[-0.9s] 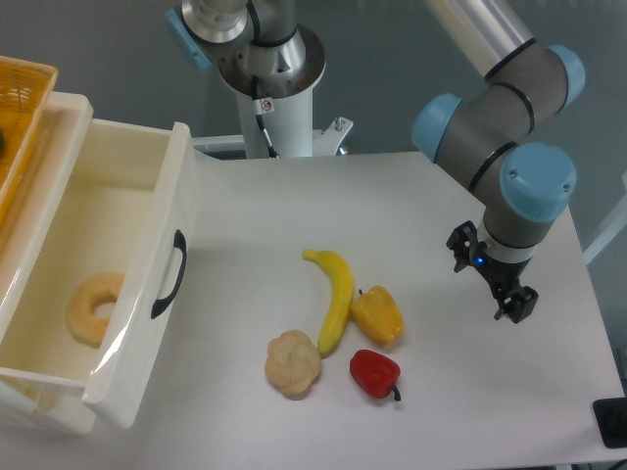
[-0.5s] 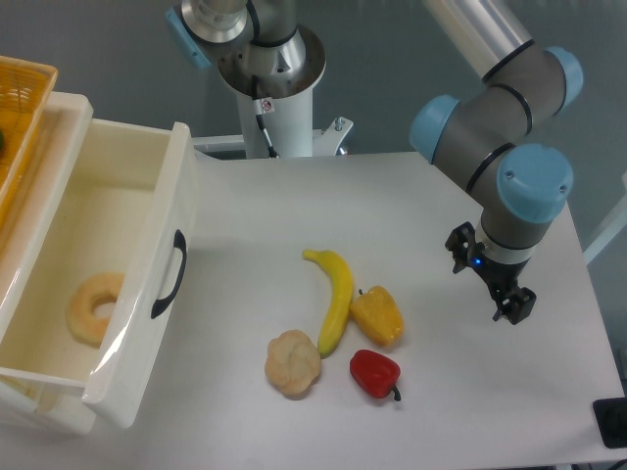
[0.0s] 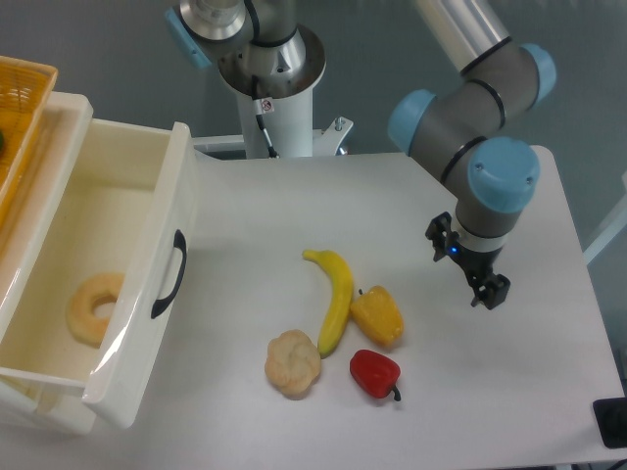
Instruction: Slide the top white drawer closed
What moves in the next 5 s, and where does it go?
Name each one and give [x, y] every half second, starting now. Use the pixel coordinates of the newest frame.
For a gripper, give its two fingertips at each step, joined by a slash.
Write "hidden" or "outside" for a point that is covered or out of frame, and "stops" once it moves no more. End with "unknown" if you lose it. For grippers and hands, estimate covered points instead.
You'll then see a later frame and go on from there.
top white drawer: [104, 268] [104, 268] [104, 268] [104, 268] [104, 268] [104, 268] [104, 268] [104, 268] [100, 267] [92, 265] [78, 262]
tan ring donut: [97, 308] [97, 308] [97, 308] [97, 308] [97, 308] [97, 308] [97, 308] [97, 308] [94, 308] [86, 306] [72, 303]
gripper: [475, 299]/[440, 258] [450, 288]/[412, 251] [400, 285]/[374, 268] [338, 300]/[322, 293] [275, 310]/[268, 308] [243, 299]/[240, 298] [225, 282]/[223, 281] [194, 276]/[192, 275] [186, 274]/[184, 273] [176, 269]/[174, 268] [160, 263]/[158, 262]

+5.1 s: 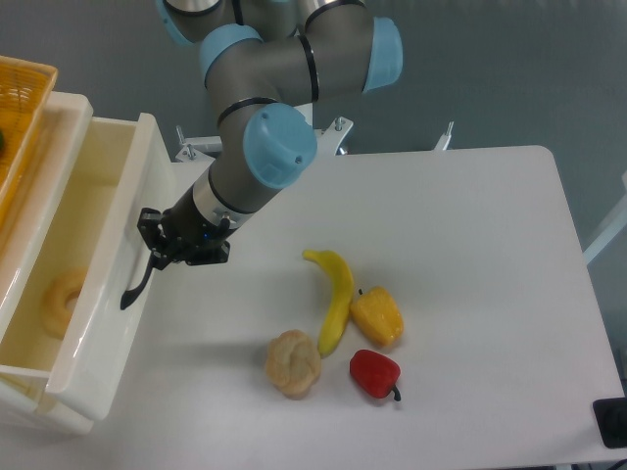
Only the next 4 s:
top white drawer: [76, 261] [65, 259] [51, 258] [36, 256] [22, 255] stops
tan ring donut: [71, 303] [60, 302] [46, 299] hidden hidden hidden hidden hidden hidden
gripper: [159, 263]/[157, 262] [147, 261]/[145, 261] [132, 259]/[130, 258] [113, 254]/[111, 253] [98, 254]/[96, 253] [144, 272]/[125, 264] [254, 293]/[191, 275] [357, 297]/[296, 274] [448, 301]/[393, 273]

